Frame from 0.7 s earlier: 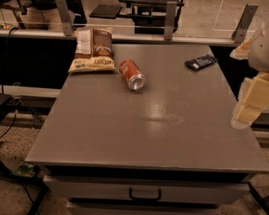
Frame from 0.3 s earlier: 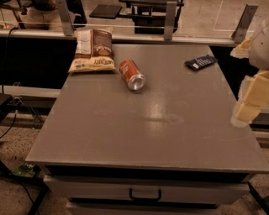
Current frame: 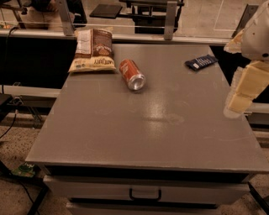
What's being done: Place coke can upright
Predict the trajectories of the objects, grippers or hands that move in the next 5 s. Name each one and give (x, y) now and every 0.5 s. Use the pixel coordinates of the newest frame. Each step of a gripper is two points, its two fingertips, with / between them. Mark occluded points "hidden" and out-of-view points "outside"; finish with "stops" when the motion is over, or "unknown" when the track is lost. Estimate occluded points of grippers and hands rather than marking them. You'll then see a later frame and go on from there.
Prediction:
red coke can: (132, 75) (132, 75) (132, 75) (132, 75) (132, 75) (132, 75) (132, 75) (132, 75) (133, 74) (134, 73) (136, 70)
robot gripper: (230, 114)/(225, 49) (196, 94)/(206, 46) (170, 80)/(194, 46) (150, 71)/(185, 47) (134, 68)/(173, 48) (121, 71)/(160, 52) (115, 72)/(155, 54) (114, 74)/(153, 56) (118, 74)/(147, 61) (122, 73)/(140, 64) (123, 69)/(140, 60)

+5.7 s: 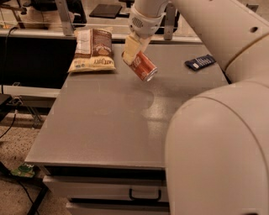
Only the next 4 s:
red coke can: (140, 65) (140, 65) (140, 64) (139, 64) (138, 65) (137, 67) (136, 68) (136, 71) (141, 77)
robot gripper: (127, 61)/(140, 53) (129, 62)/(139, 51) (131, 62)/(138, 49) (131, 62)/(137, 47) (132, 64)/(138, 49) (133, 67)/(140, 51) (133, 69)/(140, 52) (133, 72)/(141, 54) (138, 86)/(153, 49)

